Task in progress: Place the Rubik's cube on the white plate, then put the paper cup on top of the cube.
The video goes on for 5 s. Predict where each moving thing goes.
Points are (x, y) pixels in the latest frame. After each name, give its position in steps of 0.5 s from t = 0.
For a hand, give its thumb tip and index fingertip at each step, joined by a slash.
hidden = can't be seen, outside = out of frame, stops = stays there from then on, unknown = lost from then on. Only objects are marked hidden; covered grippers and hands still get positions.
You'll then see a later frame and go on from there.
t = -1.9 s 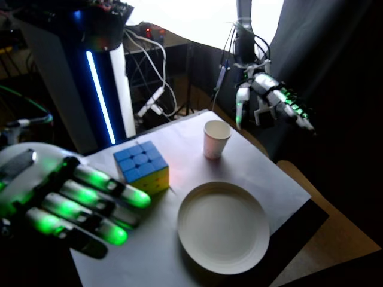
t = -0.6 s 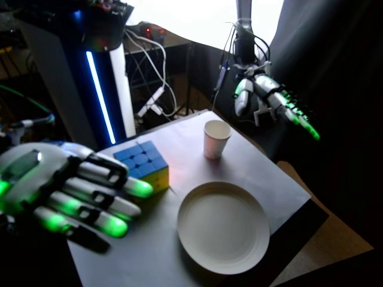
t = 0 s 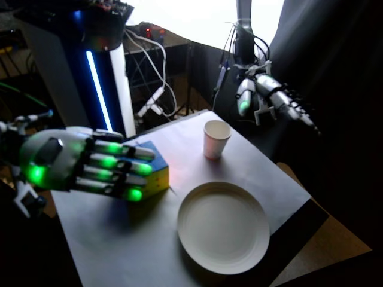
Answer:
Rubik's cube: (142, 170) (142, 170) (143, 170) (151, 171) (164, 172) (190, 184) (215, 198) (226, 215) stops
left robot hand: (124, 149)/(153, 155) (127, 152)/(157, 167) (123, 155)/(159, 174) (129, 155)/(167, 172) (142, 152)/(181, 165) (165, 162)/(209, 182) (192, 175)/(238, 201) (205, 190)/(249, 230) (207, 193)/(256, 225) (184, 169)/(235, 204) (148, 169)/(182, 190)
right robot hand: (242, 114)/(297, 118) (243, 116)/(298, 120) (244, 118)/(298, 122) (245, 119)/(298, 124) (245, 119)/(300, 125) (246, 119)/(300, 124) (249, 121)/(304, 126) (250, 121)/(303, 126) (252, 122)/(303, 125) (246, 122)/(300, 127) (234, 113)/(286, 111)

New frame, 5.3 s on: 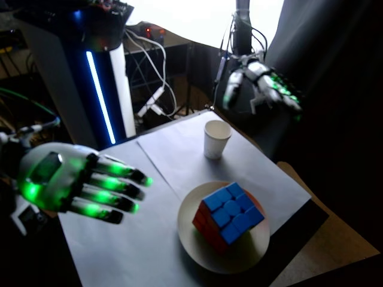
white paper cup: (217, 139) (217, 139) (217, 139) (216, 138) (221, 133) (234, 131) (245, 147) (246, 164) (242, 176) (243, 180) (240, 181)
right robot hand: (226, 108)/(277, 102) (208, 108)/(248, 111) (197, 114)/(225, 129) (200, 124)/(214, 138) (206, 124)/(221, 127) (217, 122)/(233, 122) (224, 137)/(245, 132) (224, 155)/(247, 156) (221, 170)/(242, 188) (214, 171)/(248, 206) (205, 166)/(255, 209)

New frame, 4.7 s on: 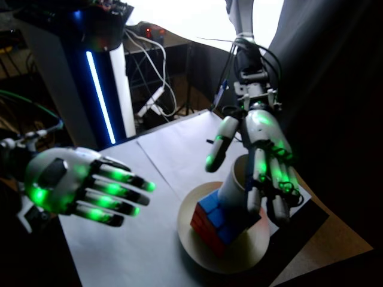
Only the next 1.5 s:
right robot hand: (209, 170)/(253, 213) (202, 163)/(256, 207) (205, 139)/(259, 163) (218, 102)/(279, 88)

